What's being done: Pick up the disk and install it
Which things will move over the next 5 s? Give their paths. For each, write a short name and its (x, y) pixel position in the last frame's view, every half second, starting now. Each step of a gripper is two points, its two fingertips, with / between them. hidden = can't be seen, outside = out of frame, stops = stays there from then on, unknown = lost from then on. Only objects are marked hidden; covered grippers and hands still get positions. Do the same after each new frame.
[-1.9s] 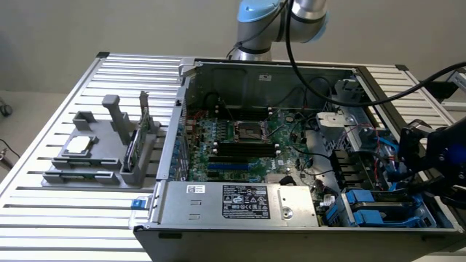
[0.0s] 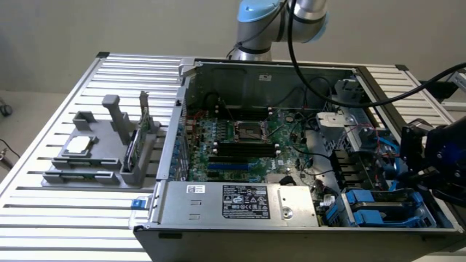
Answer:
blue and red drive cables: (392, 159) (388, 157) (385, 156) (384, 155) (383, 155) (383, 155) (383, 156) (384, 156) (385, 156) stops
gripper: (405, 184)/(402, 180) (401, 182)/(398, 179) (398, 179)/(395, 176) (396, 179)/(393, 175) (394, 179)/(391, 175) (394, 180)/(391, 176) (394, 181)/(391, 177) (393, 182)/(391, 178) (394, 183)/(392, 179) (399, 181)/(396, 177) (400, 183)/(397, 179)

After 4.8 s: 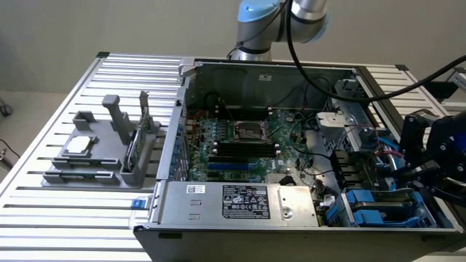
gripper: (400, 182)/(397, 178) (401, 186)/(398, 181) (402, 190)/(399, 186) (403, 192)/(400, 188) (404, 193)/(401, 188) (404, 194)/(401, 189) (401, 196)/(399, 191) stops

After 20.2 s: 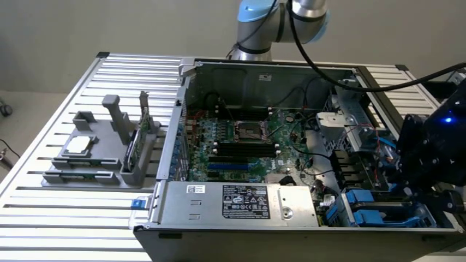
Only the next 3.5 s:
gripper: (399, 193)/(395, 184) (400, 191)/(396, 181) (393, 191)/(389, 181) (387, 190)/(384, 181) (379, 190)/(376, 180) stops

